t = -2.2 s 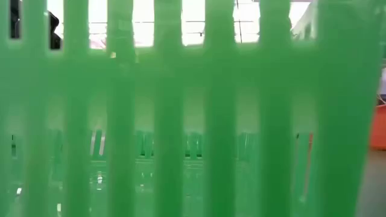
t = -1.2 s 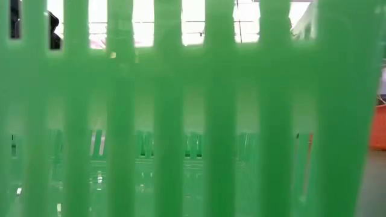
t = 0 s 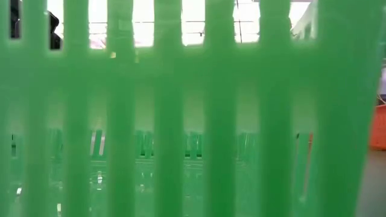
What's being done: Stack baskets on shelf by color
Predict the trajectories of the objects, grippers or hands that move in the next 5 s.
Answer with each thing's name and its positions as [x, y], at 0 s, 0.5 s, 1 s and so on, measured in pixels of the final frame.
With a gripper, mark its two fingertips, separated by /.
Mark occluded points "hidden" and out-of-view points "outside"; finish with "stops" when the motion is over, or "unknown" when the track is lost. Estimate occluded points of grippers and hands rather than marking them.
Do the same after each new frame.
orange plastic basket: [359, 127] [359, 127] [359, 127] [359, 127] [359, 127] [359, 127] [362, 127] [362, 127] [365, 127] [377, 127] [377, 127]
robot's left gripper: [98, 55]/[96, 55] [98, 55]/[96, 54] [98, 46]/[97, 44] [102, 52]/[101, 49] [116, 24]/[116, 22] [154, 13]/[154, 11] [157, 14]/[158, 13] [158, 12]/[159, 10] outside outside outside
robot's right gripper: [309, 30]/[309, 30] [300, 44]/[300, 44] [284, 85]/[284, 85] [281, 82]/[280, 85] [297, 60]/[293, 67] [383, 111]/[372, 110] [383, 131]/[371, 128] [373, 128]/[363, 126] [366, 125]/[366, 125] [261, 16]/[261, 16] [258, 67]/[258, 67]

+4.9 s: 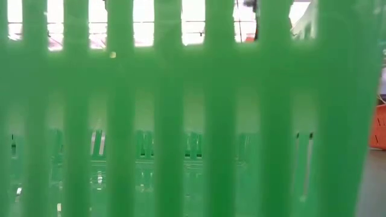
robot's left gripper: outside [152, 8]/[153, 7] [152, 10]/[153, 8] stops
robot's right gripper: [255, 55]/[255, 55] [266, 78]/[267, 78] [268, 62]/[272, 64] [296, 64]/[292, 66] [298, 77]/[293, 77] [287, 72]/[283, 71] [291, 81]/[289, 81] [298, 78]/[298, 78] [297, 75]/[295, 75] [289, 40]/[287, 40] [347, 68]/[336, 73]

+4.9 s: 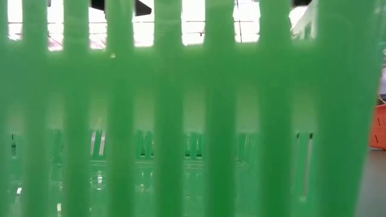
orange plastic basket: [377, 127] [377, 127] [380, 127] [384, 128] [357, 125] stops
robot's left gripper: [152, 11]/[153, 11] [153, 10]/[153, 9] [153, 12]/[153, 11] [153, 10]/[153, 10] [153, 9]/[153, 8] [153, 12]/[153, 11] [165, 12]/[166, 10] [183, 16]/[185, 10] [213, 22]/[215, 16] [292, 37]/[292, 37] [327, 71]/[318, 78]
robot's right gripper: [326, 56]/[319, 61] [374, 108]/[353, 106] [378, 117]/[356, 115] [368, 131]/[356, 130] [309, 103]/[305, 103] [325, 48]/[315, 55] [368, 49]/[354, 56] [353, 56]/[340, 62] [322, 72]/[317, 74] [317, 19]/[313, 26] [321, 17]/[317, 24]

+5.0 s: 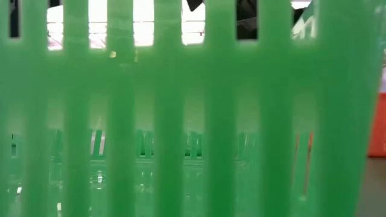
robot's left gripper: [327, 71]/[318, 78] [322, 105]/[312, 115] [329, 92]/[320, 102] [293, 47]/[297, 52] [267, 33]/[272, 32] [283, 47]/[289, 48] [276, 62]/[281, 63] [245, 16]/[250, 14] [199, 27]/[202, 23] [186, 22]/[190, 18] [186, 23]/[189, 19]
robot's right gripper: [321, 17]/[317, 24] [322, 20]/[317, 27] [327, 33]/[322, 39] [305, 32]/[304, 36] outside outside outside [287, 19]/[287, 20] [280, 40]/[280, 39] [290, 70]/[290, 69] [297, 81]/[296, 81]

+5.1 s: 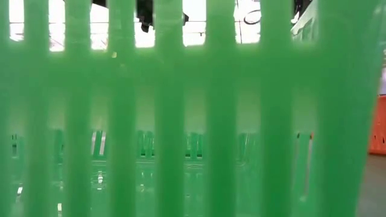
red plastic basket: hidden hidden hidden hidden hidden hidden [246, 43] [240, 36] hidden hidden hidden
robot's left gripper: [186, 23]/[189, 19] [186, 22]/[190, 18] [194, 32]/[201, 27] [203, 32]/[210, 29] [244, 27]/[253, 28] [257, 41]/[265, 45] [265, 38]/[266, 38] [242, 26]/[242, 26] [212, 56]/[212, 56] [202, 74]/[202, 75] [200, 61]/[200, 63]
robot's right gripper: [297, 81]/[295, 80] [305, 51]/[304, 52] [316, 72]/[312, 73] [304, 73]/[304, 73] [284, 75]/[284, 75] [274, 63]/[274, 63] [267, 46]/[267, 46] [264, 16]/[263, 18] outside outside outside

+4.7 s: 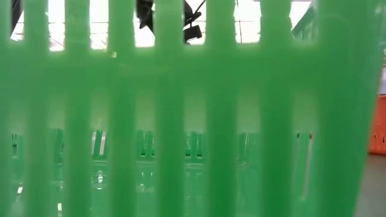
orange plastic basket: [362, 124] [362, 124] [362, 124] [362, 124] [362, 124] [362, 124] [362, 121] [306, 39] [287, 16] [279, 14] [272, 11]
robot's left gripper: [200, 77]/[200, 78] [205, 38]/[206, 39] outside [319, 73]/[331, 68] [322, 106]/[337, 103] [322, 113]/[332, 112] [322, 104]/[324, 103] outside outside outside outside
robot's right gripper: outside outside outside outside outside outside outside outside outside outside [286, 13]/[279, 5]

